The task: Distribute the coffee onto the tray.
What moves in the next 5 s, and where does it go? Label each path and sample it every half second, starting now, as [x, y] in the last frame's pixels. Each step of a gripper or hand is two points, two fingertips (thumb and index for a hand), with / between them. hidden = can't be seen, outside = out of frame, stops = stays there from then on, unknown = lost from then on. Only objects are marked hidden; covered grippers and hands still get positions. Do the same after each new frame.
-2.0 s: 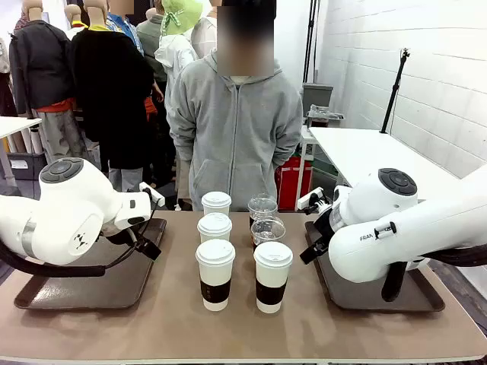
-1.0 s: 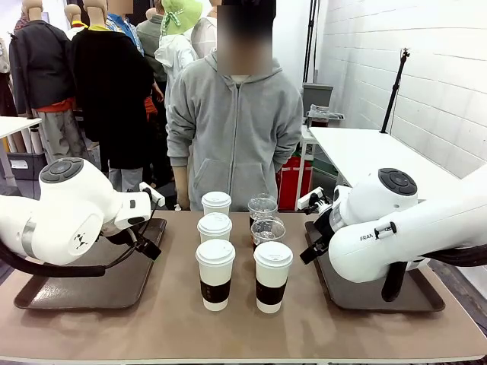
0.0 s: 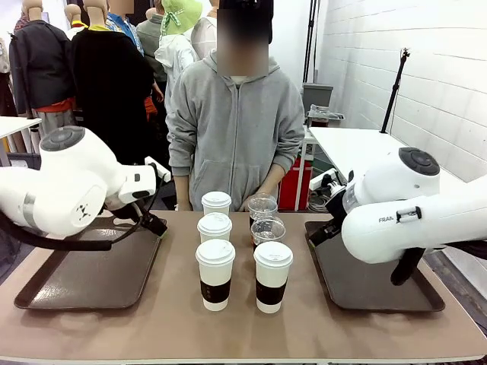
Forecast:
white lidded coffee cup with dark sleeve: [217, 219] [217, 219] [217, 219] [217, 219] [217, 219] [217, 219] [217, 219] [217, 219] [210, 213] [175, 201] [129, 201]
hand on the left: [192, 221]/[186, 230] [195, 221]/[189, 230] [217, 212]/[215, 222] [219, 213]/[216, 223] [221, 209]/[210, 217] [226, 198]/[206, 205] [231, 187]/[201, 193] [232, 191]/[205, 197] [224, 189]/[200, 195] [191, 180]/[161, 180] [145, 182]/[113, 177]
hand on the right: [244, 206]/[243, 216] [256, 211]/[256, 221] [265, 212]/[266, 222] [283, 216]/[286, 226] [290, 218]/[294, 228] stops
robot's left gripper: [168, 237]/[145, 221] [167, 223]/[144, 207] [161, 210]/[143, 193] [147, 200]/[131, 185] [149, 197]/[133, 184] stops
robot's right gripper: [336, 228]/[313, 242] [339, 215]/[316, 230] [342, 201]/[321, 215] [348, 194]/[331, 207] [349, 192]/[333, 205] [350, 192]/[333, 204] [350, 192]/[333, 204] [350, 192]/[333, 204] [350, 192]/[333, 204] [352, 190]/[336, 202] [352, 179]/[342, 195]

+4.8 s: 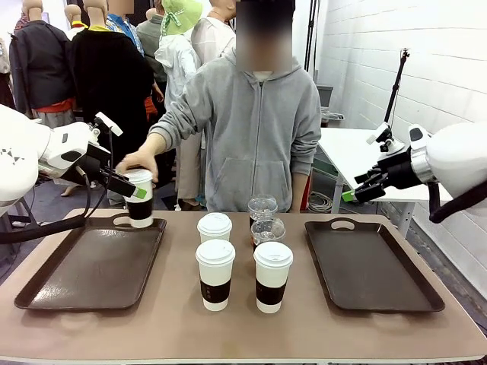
white lidded coffee cup with dark sleeve: [139, 198] [114, 206] [94, 213] stops
hand on the left: [156, 179]/[123, 173] [129, 186]/[98, 182] [116, 193]/[89, 192] [159, 203]/[142, 207] [202, 213]/[194, 222] [213, 218]/[207, 227] [213, 219]/[207, 228] [214, 211]/[206, 221] [215, 200]/[205, 213] [215, 189]/[204, 205] [214, 203]/[187, 218]
robot's right gripper: [356, 182]/[344, 197] [340, 182]/[335, 200] [334, 184]/[330, 200] [335, 184]/[331, 201] [328, 183]/[324, 199] [310, 193]/[308, 208] [307, 195]/[307, 209] [306, 194]/[306, 208] [299, 201]/[300, 214] [289, 207]/[292, 221] [282, 206]/[284, 219]

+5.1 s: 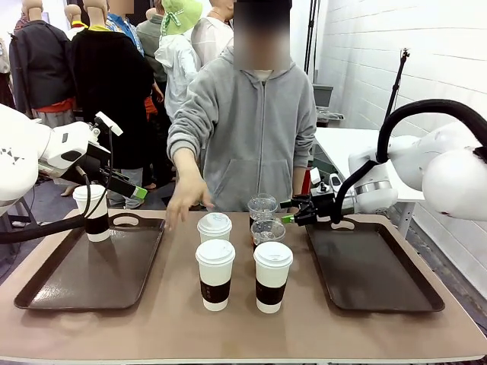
white lidded coffee cup with dark sleeve: [215, 275] [215, 275] [214, 271] [207, 255] [195, 216] [176, 196] [137, 204] [85, 224] [73, 233] stops
clear plastic cup of iced coffee: [262, 221] [262, 221] [262, 221] [262, 221] [262, 221] [262, 221] [262, 221] [262, 221] [260, 220] [270, 211] [296, 196]
hand on the left: [214, 206]/[183, 221] [230, 239]/[196, 253] [232, 241]/[205, 261] [225, 221]/[198, 238] [211, 179]/[188, 190] [190, 166]/[164, 177] [151, 175]/[120, 187] [102, 192]/[64, 205] [92, 207]/[52, 218] [89, 209]/[45, 215] [177, 181]/[160, 188]
robot's right gripper: [281, 207]/[282, 220] [276, 209]/[278, 222] [274, 212]/[276, 225] [272, 214]/[275, 226] [269, 217]/[274, 229] [266, 219]/[271, 230] [261, 219]/[267, 230] [258, 219]/[263, 230] [257, 222]/[261, 229] [266, 214]/[270, 220] [293, 194]/[297, 201]

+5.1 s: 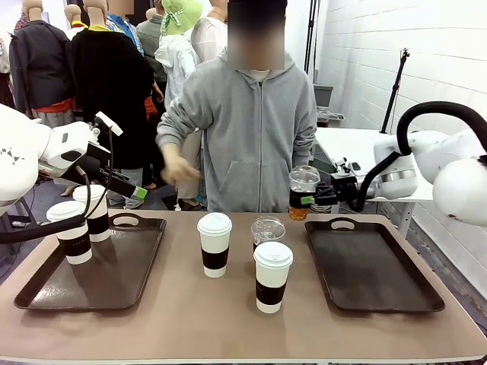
clear plastic cup of iced coffee: [302, 192] [321, 203] [323, 206] [330, 208] [341, 212] [348, 217] stops
hand on the left: [199, 174]/[189, 181] [232, 198]/[226, 202] [221, 212]/[215, 219] [214, 218]/[208, 227] [214, 218]/[207, 227] [215, 217]/[208, 227] [209, 217]/[203, 227] [205, 208]/[199, 214] [223, 193]/[209, 203] [237, 213]/[214, 222] [225, 209]/[209, 219]
hand on the right: [288, 213]/[291, 222] [292, 214]/[296, 223] [295, 215]/[299, 224] [297, 217]/[301, 226] [296, 217]/[300, 226] [294, 216]/[298, 225] [289, 216]/[293, 225] stops
robot's right gripper: [298, 195]/[302, 201] [317, 206]/[320, 212] [319, 209]/[322, 215] [324, 210]/[327, 216] [338, 214]/[340, 220] [344, 220]/[347, 227] [347, 220]/[349, 227] [349, 219]/[351, 229] [358, 222]/[360, 232] [370, 224]/[371, 233] [369, 224]/[371, 234]

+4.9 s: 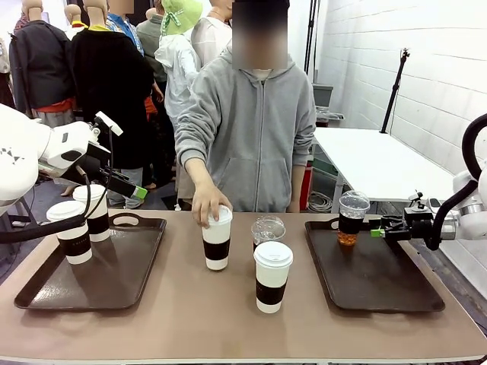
white lidded coffee cup with dark sleeve: [217, 237] [183, 233] [149, 229] [121, 226] [116, 231] stops
hand on the left: [232, 209]/[216, 220] [199, 207]/[179, 214] [166, 206]/[141, 209] [139, 206]/[110, 205] [156, 208]/[131, 206] [231, 196]/[226, 202] [219, 212]/[213, 221] [213, 217]/[206, 226] [210, 218]/[204, 227] stops
hand on the right: [286, 214]/[290, 223] [286, 214]/[290, 223] [287, 215]/[290, 224] [287, 215]/[291, 224] [289, 215]/[293, 224] [291, 216]/[295, 225] [295, 217]/[299, 226] [295, 218]/[299, 228] [294, 219]/[298, 228] [291, 217]/[295, 226] [283, 216]/[287, 225]
robot's right gripper: [369, 224]/[371, 234] [370, 224]/[372, 234] [378, 216]/[380, 225] [379, 217]/[383, 227] [377, 220]/[383, 231] [371, 223]/[378, 236] [360, 229]/[369, 242] [355, 232]/[360, 246] [355, 232]/[360, 247] [355, 232]/[360, 246] [348, 230]/[353, 246]

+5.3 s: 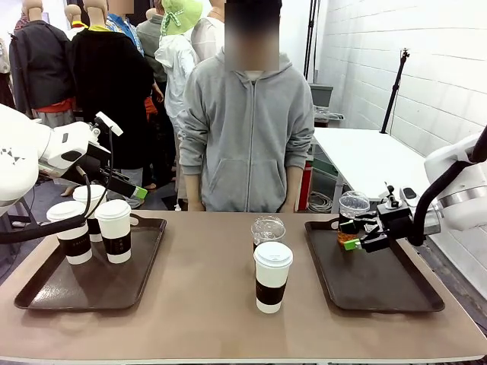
white lidded coffee cup with dark sleeve: [272, 277] [272, 277] [272, 277] [272, 277] [272, 277] [272, 277] [276, 264] [255, 213] [234, 164] [218, 167] [183, 181]
hand on the left: [205, 217]/[199, 227] [203, 217]/[197, 226] [205, 217]/[199, 226] [205, 217]/[199, 226] [204, 215]/[198, 224] [205, 214]/[199, 224] [204, 212]/[198, 221] [212, 179]/[201, 194] [221, 146]/[212, 165] [216, 149]/[214, 168] [197, 165]/[174, 183]
hand on the right: [278, 215]/[282, 224] [287, 187]/[288, 201] [294, 157]/[305, 170] [282, 179]/[304, 189] [259, 222]/[289, 243] [254, 243]/[280, 272] [259, 229]/[284, 256] [242, 182]/[255, 200] [225, 137]/[225, 147] [243, 145]/[244, 155] [272, 166]/[279, 179]
robot's right gripper: [341, 230]/[345, 246] [335, 230]/[336, 246] [327, 237]/[329, 254] [316, 235]/[320, 252] [305, 233]/[309, 251] [304, 234]/[309, 251] [327, 238]/[331, 255] [328, 239]/[332, 256] [328, 239]/[332, 256] [311, 234]/[315, 252] [298, 235]/[302, 252]

